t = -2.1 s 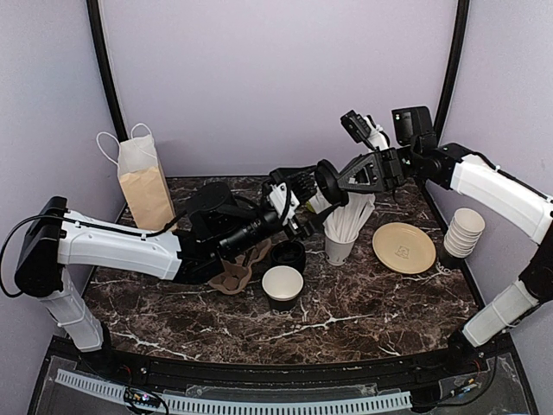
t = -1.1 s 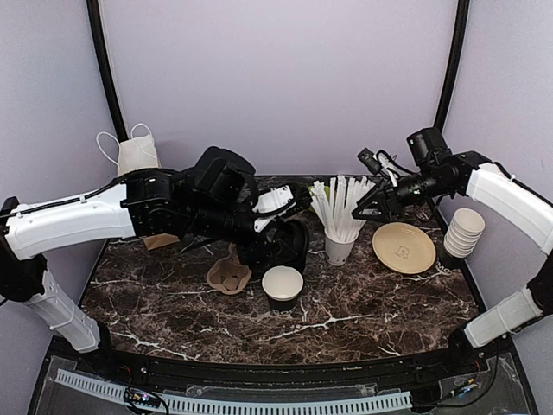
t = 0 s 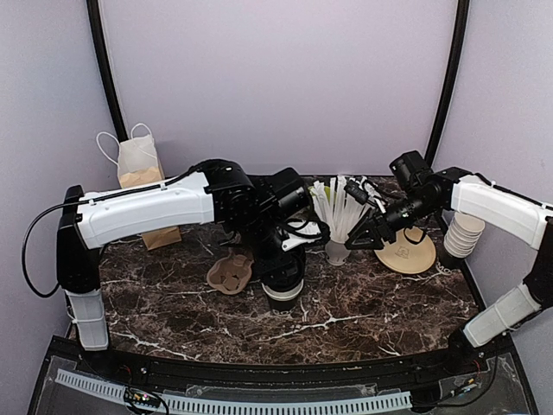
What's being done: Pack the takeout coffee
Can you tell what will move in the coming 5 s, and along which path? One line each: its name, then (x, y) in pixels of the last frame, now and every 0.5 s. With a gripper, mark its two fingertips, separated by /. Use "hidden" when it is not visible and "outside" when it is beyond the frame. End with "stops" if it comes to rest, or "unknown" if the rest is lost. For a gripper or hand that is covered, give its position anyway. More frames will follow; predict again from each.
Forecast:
left gripper: (297, 265)/(272, 284) (297, 267)/(272, 286) (297, 266)/(272, 285) (296, 267)/(271, 286) (296, 272)/(271, 290) (297, 273)/(272, 291) (286, 261)/(266, 277) (267, 242)/(256, 255) (269, 255)/(261, 267) (269, 263)/(264, 276) (269, 266)/(265, 279)
right gripper: (345, 244)/(348, 249) (344, 245)/(347, 251) (342, 248)/(346, 253) (341, 250)/(345, 255) (341, 251)/(345, 256) (341, 251)/(344, 257) (335, 256)/(338, 261) (322, 263)/(326, 269) (311, 267)/(314, 272) (301, 271)/(305, 276) (298, 274)/(303, 279)

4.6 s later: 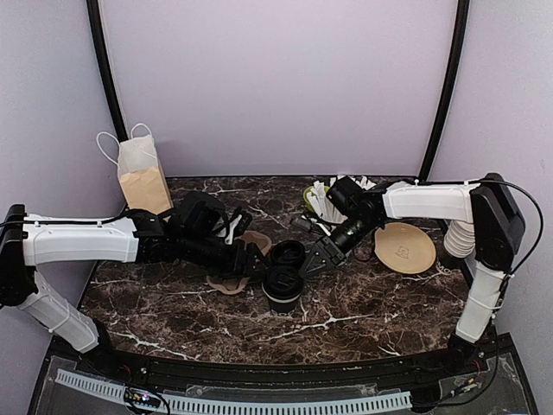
left gripper: (269, 265)/(264, 278) (270, 267)/(265, 280) (268, 265)/(264, 278) (269, 268)/(265, 281) (271, 272)/(265, 285) (273, 274)/(269, 286) (276, 275)/(271, 287) (279, 277)/(273, 288) (276, 266)/(270, 278) (275, 255)/(270, 269) (270, 253)/(266, 263)

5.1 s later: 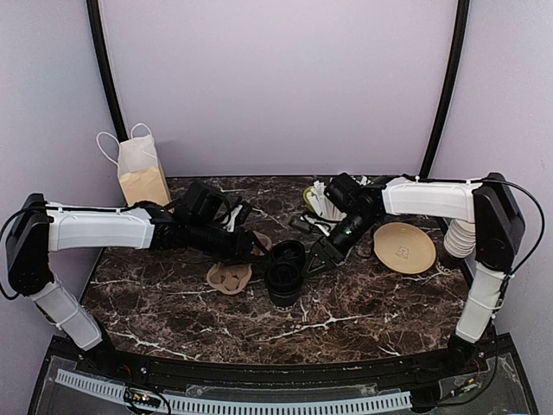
left gripper: (269, 252)/(265, 262) (267, 258)/(264, 271) (267, 260)/(263, 272) (266, 261)/(262, 272) (266, 258)/(262, 267) (267, 253)/(261, 261) (250, 274)/(244, 283) (261, 277)/(255, 288) (263, 275)/(257, 285) (264, 269)/(259, 279) (266, 261)/(262, 274)

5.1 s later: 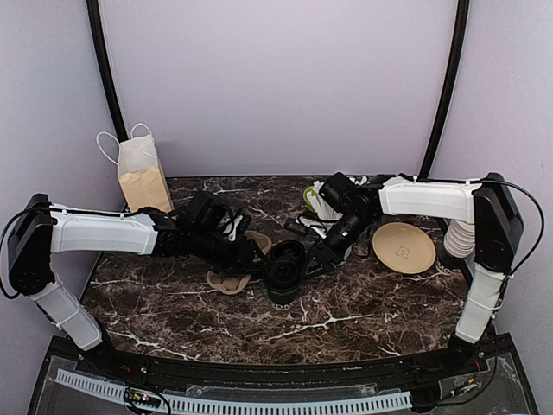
black plastic lid: (282, 274) (282, 274) (282, 274) (282, 274) (282, 274) (282, 274) (282, 274) (279, 275) (274, 273) stops
left gripper: (267, 259)/(264, 272) (267, 259)/(264, 273) (269, 257)/(264, 268) (272, 245)/(265, 257) (279, 250)/(264, 266) (288, 262)/(266, 283) (294, 267)/(268, 289) (293, 269)/(266, 290) (276, 268)/(251, 285) (259, 266)/(238, 281) (278, 267)/(255, 290)
right gripper: (302, 273)/(307, 278) (298, 275)/(303, 280) (298, 275)/(303, 280) (303, 271)/(308, 276) (330, 261)/(336, 269) (356, 251)/(361, 259) (360, 246)/(364, 253) (357, 246)/(361, 253) (352, 242)/(356, 251) (348, 231)/(350, 247) (350, 229)/(352, 246)

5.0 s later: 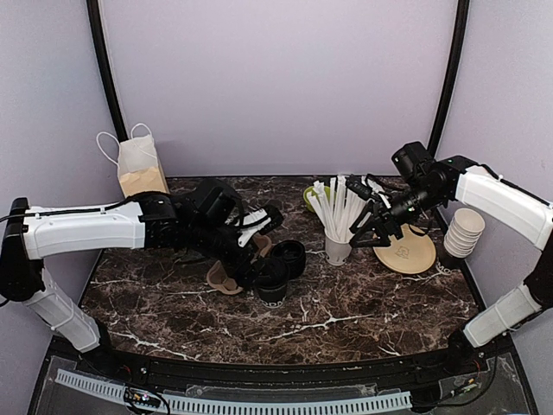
black plastic lid: (270, 271) (272, 272) (273, 272) (270, 270) (268, 270) (262, 250) (234, 216) (218, 203) (213, 202) stops
black paper coffee cup: (271, 284) (273, 284) (273, 284) (270, 283) (269, 284) (264, 265) (236, 231) (220, 217) (215, 216) stops
left gripper: (277, 267)/(255, 290) (283, 270)/(258, 292) (287, 271)/(261, 292) (284, 268)/(259, 288) (282, 269)/(257, 288) (274, 247)/(249, 268) (247, 212)/(225, 230) (233, 199)/(211, 213) (230, 198)/(206, 209) (231, 189)/(212, 202) (222, 167)/(210, 184)
right gripper: (350, 229)/(352, 246) (350, 232)/(352, 248) (351, 235)/(352, 251) (351, 235)/(352, 251) (351, 235)/(352, 251) (350, 235)/(351, 250) (350, 234)/(351, 249) (350, 233)/(352, 249) (351, 232)/(353, 249) (355, 224)/(355, 239) (388, 197)/(398, 209)

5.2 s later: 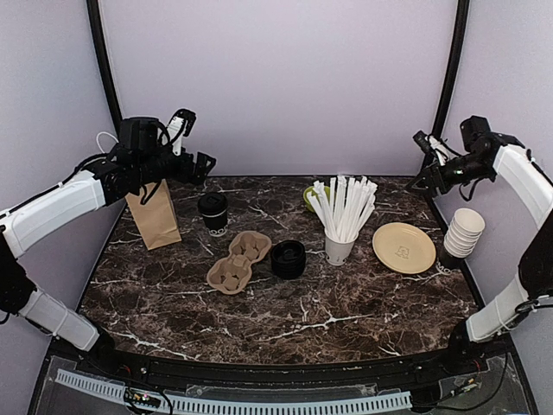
black paper coffee cup: (464, 230) (464, 230) (464, 230) (464, 230) (465, 227) (467, 222) (474, 213) (472, 199) (453, 180) (393, 243) (341, 278)
left gripper: (216, 160)/(204, 178) (225, 163)/(210, 177) (226, 165)/(212, 180) (228, 168)/(213, 182) (229, 170)/(213, 183) (230, 172)/(214, 185) (231, 174)/(215, 186) (231, 174)/(215, 186) (231, 175)/(215, 187) (236, 178)/(221, 191) (236, 194)/(220, 208)
right gripper: (408, 186)/(424, 196) (436, 187)/(456, 198) (450, 212)/(467, 219) (456, 225)/(467, 229) (457, 224)/(467, 228) (461, 215)/(470, 219) (468, 208)/(477, 214) (469, 193)/(479, 201) (455, 177)/(464, 185) (403, 234)/(409, 242) (350, 269)/(356, 279)

